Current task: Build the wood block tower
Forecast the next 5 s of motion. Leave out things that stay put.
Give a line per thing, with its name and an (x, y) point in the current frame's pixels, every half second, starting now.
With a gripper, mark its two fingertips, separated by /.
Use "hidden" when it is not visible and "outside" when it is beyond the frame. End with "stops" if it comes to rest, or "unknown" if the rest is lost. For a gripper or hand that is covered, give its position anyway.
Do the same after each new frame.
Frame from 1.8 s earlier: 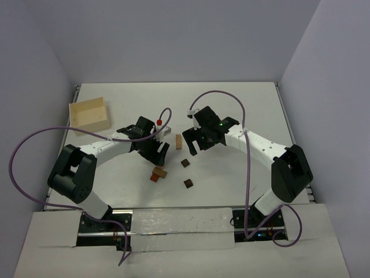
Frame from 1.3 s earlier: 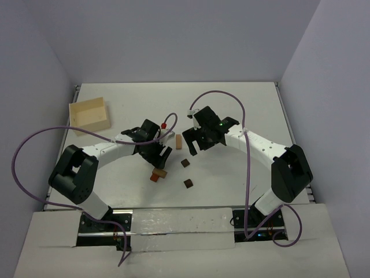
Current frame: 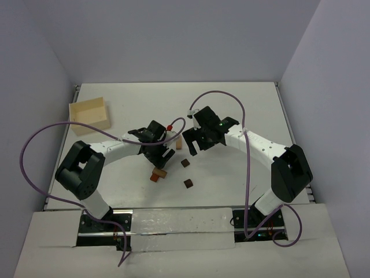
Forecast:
robot's left gripper: (153, 157)/(163, 167) (155, 156)/(164, 167) (156, 157)/(163, 166) (154, 156)/(163, 167) (154, 158)/(163, 168) (155, 158)/(162, 167) (162, 144)/(167, 155) (174, 134)/(175, 145) (175, 134)/(175, 145) stops
robot's right gripper: (191, 153)/(207, 144) (190, 154)/(206, 146) (190, 154)/(206, 146) (190, 154)/(206, 146) (190, 154)/(206, 146) (191, 154)/(207, 145) (201, 143)/(218, 138) (214, 136)/(231, 134) stops

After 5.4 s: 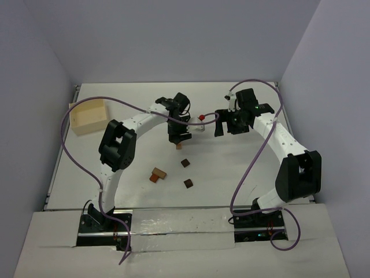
robot's left gripper: (177, 133)/(177, 144) (177, 135)/(178, 145) (177, 135)/(178, 145) (177, 135)/(178, 146) (177, 134)/(177, 149) (176, 110)/(179, 128) (130, 91)/(146, 99) (121, 115)/(132, 119) (119, 115)/(127, 119) (117, 115)/(124, 117) (118, 115)/(124, 118)
robot's right gripper: (215, 135)/(232, 133) (216, 135)/(233, 133) (216, 135)/(233, 133) (216, 135)/(233, 133) (215, 135)/(232, 133) (214, 135)/(231, 133) (203, 139)/(217, 127) (184, 157)/(177, 137) (162, 166)/(147, 153) (162, 174)/(146, 163) (165, 176)/(149, 165)

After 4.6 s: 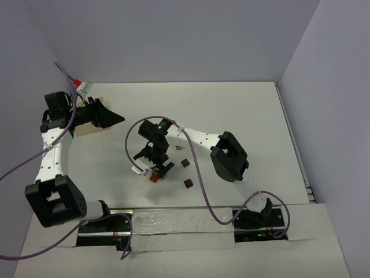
robot's right gripper: (162, 175)/(146, 164) (166, 177)/(150, 166) (166, 178)/(150, 167) (166, 178)/(152, 169) (165, 178)/(155, 170) (174, 157)/(168, 146) (181, 141)/(181, 130) (179, 140)/(179, 128) stops

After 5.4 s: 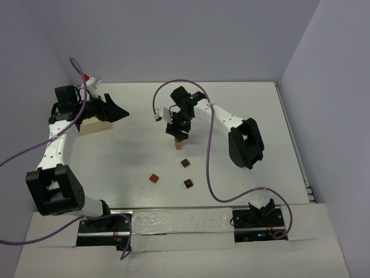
robot's left gripper: (119, 110)/(129, 113) (119, 109)/(129, 112) (119, 109)/(129, 112) (120, 109)/(129, 112) (120, 109)/(129, 112) (120, 109)/(129, 112) (120, 109)/(129, 112) (120, 109)/(129, 112) (118, 109)/(129, 113) (110, 111)/(124, 114) (103, 111)/(120, 113)
robot's right gripper: (179, 140)/(180, 129) (179, 141)/(180, 130) (179, 142)/(180, 131) (179, 142)/(180, 131) (179, 142)/(180, 131) (179, 142)/(179, 131) (179, 143)/(179, 130) (178, 145)/(179, 129) (176, 137)/(177, 119) (187, 144)/(194, 129) (184, 157)/(193, 149)

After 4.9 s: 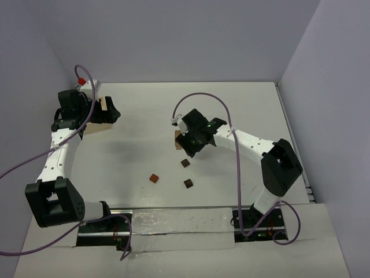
dark brown wood cube: (185, 163) (185, 163) (185, 163) (186, 162) hidden (176, 127) (177, 130) (178, 132) (178, 134) stops
robot's right gripper: (187, 154)/(195, 146) (183, 162)/(192, 155) (180, 164)/(189, 158) (183, 163)/(188, 159) (171, 130)/(177, 128) (172, 124)/(179, 123) (173, 128)/(180, 128) (175, 132)/(182, 131) (176, 133)/(182, 132) stops

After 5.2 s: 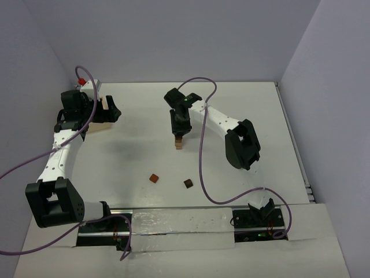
robot's right gripper: (176, 135)/(182, 134) (176, 135)/(182, 135) (176, 135)/(182, 134) (177, 134)/(183, 133) (176, 134)/(182, 133) (176, 134)/(182, 133) (175, 134)/(182, 133) (171, 134)/(186, 133) (168, 136)/(187, 135) (168, 143)/(186, 141) (169, 144)/(185, 142)

